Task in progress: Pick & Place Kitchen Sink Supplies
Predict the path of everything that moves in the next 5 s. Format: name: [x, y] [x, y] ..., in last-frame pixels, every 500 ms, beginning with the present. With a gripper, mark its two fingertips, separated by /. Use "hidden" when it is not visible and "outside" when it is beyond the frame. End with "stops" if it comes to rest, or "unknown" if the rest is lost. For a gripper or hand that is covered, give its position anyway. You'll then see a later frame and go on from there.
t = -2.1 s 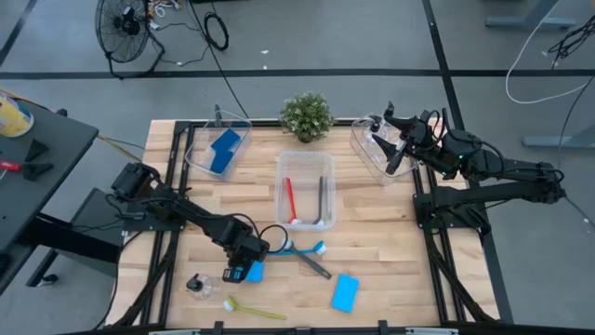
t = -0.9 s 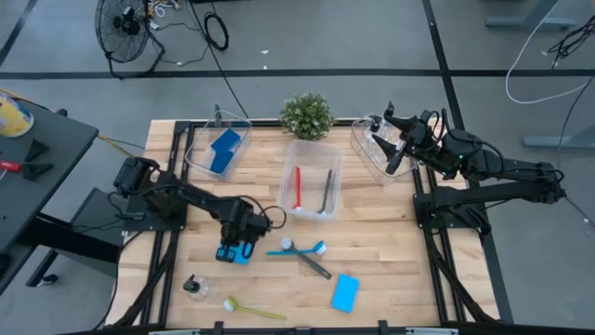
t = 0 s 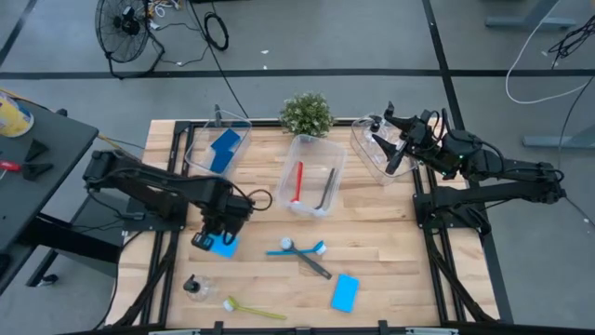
blue sponge: [223, 244] [222, 201] [221, 157] stops
robot's left gripper: [219, 234]/[219, 234] [227, 194]/[227, 194] [215, 147]/[215, 147] [200, 130]/[200, 130] [200, 130]/[202, 133] [207, 133]/[214, 142] [229, 153]/[234, 161] [255, 174]/[257, 185] [266, 200]/[263, 213] [266, 207]/[262, 220] [266, 207]/[262, 220]
robot's right gripper: [372, 135]/[383, 118] [370, 135]/[381, 118] [368, 136]/[380, 119] [368, 136]/[380, 119] [368, 136]/[380, 119] [368, 136]/[380, 119] [368, 136]/[380, 119] [368, 137]/[379, 121] [362, 161]/[367, 141] [355, 197]/[354, 178] [351, 236]/[346, 218]

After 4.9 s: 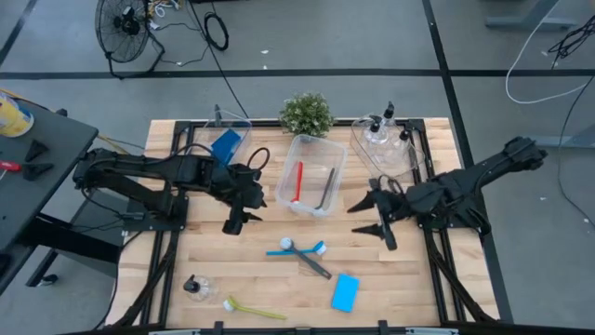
robot's left gripper: [266, 207]/[262, 220] [268, 210]/[263, 223] [290, 228]/[282, 240] [292, 248]/[283, 259] [310, 260]/[302, 271] [311, 260]/[304, 270] [313, 255]/[306, 265] [312, 257]/[305, 267] [310, 257]/[303, 266] stops
robot's right gripper: [352, 230]/[348, 212] [348, 252]/[342, 234] [346, 253]/[342, 236] [345, 250]/[343, 233] [346, 250]/[343, 233] [349, 247]/[342, 228] [367, 229]/[362, 209] stops

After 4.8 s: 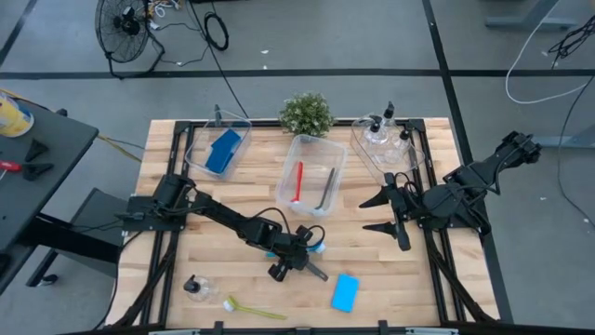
grey dish brush: [303, 259] [304, 242] [304, 226] [305, 207] [306, 175] [305, 157] [304, 157] [306, 163] [325, 159] [323, 163] [321, 166]
robot's left gripper: [306, 259]/[304, 263] [308, 258]/[306, 262] [309, 242]/[308, 246] [307, 205]/[307, 210] [309, 174]/[311, 178] [307, 154]/[310, 155] [309, 156]/[312, 157] [309, 162]/[312, 163] [306, 162]/[315, 163] [311, 168]/[318, 172] [317, 170]/[320, 178]
robot's right gripper: [363, 228]/[360, 208] [363, 228]/[360, 208] [362, 226]/[359, 206] [360, 222]/[358, 201] [358, 216]/[357, 195] [357, 208]/[358, 187] [357, 203]/[359, 182] stops

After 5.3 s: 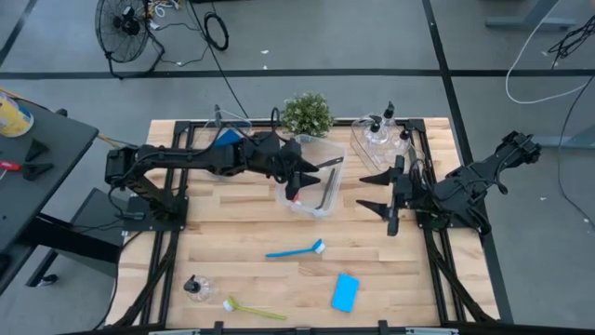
robot's left gripper: [318, 171]/[320, 181] [323, 179]/[322, 188] [312, 171]/[312, 173] [283, 154]/[283, 155] [262, 163]/[262, 164] [256, 162]/[256, 163] stops
robot's right gripper: [357, 201]/[359, 181] [355, 166]/[363, 152] [355, 151]/[358, 147] [348, 150]/[348, 150] [343, 149]/[343, 149] [341, 153]/[341, 152] [344, 158]/[344, 158] [339, 159]/[339, 159] [345, 151]/[345, 151] [342, 157]/[342, 157] [332, 170]/[332, 170]

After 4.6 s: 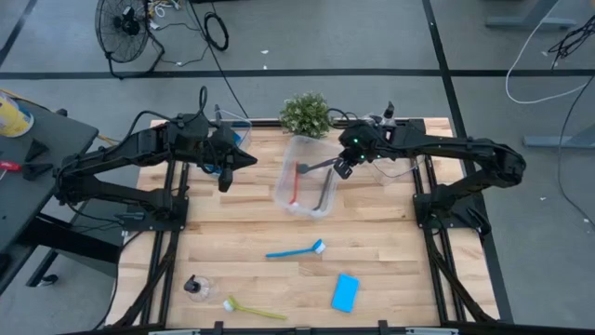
grey dish brush: [317, 166] [315, 170] [312, 174] stops
clear plastic bin: [309, 177] [306, 180] [302, 182] stops
grey dish brush: [323, 193] [319, 196] [316, 200] [312, 204] stops
robot's right gripper: [340, 158]/[340, 158] [330, 174]/[330, 174] [319, 159]/[319, 159] [326, 167]/[326, 167] [328, 171]/[328, 171] [329, 173]/[329, 173] [325, 184]/[325, 184] [313, 168]/[313, 168] [319, 166]/[319, 166] [316, 184]/[316, 184] [316, 164]/[316, 164]

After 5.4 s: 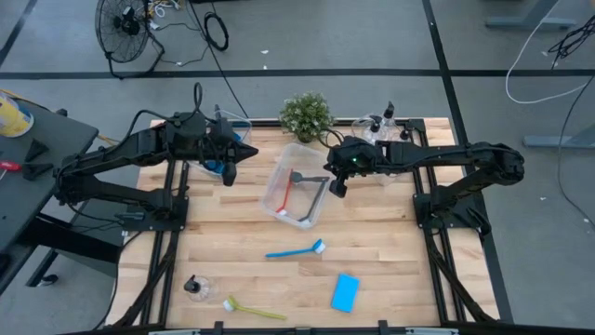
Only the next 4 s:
robot's left gripper: [258, 151]/[258, 152] [258, 151]/[258, 152] [259, 154]/[259, 155] [260, 174]/[260, 174] [269, 209]/[269, 210] [265, 233]/[265, 233] [270, 250]/[270, 251] [278, 269]/[278, 269] [275, 268]/[276, 268]
robot's right gripper: [324, 168]/[324, 168] [323, 171]/[323, 171] [313, 190]/[313, 190] [314, 211]/[314, 211] [313, 217]/[313, 217] [313, 231]/[313, 231] [326, 254]/[326, 254] [333, 262]/[333, 262] [333, 260]/[333, 260]

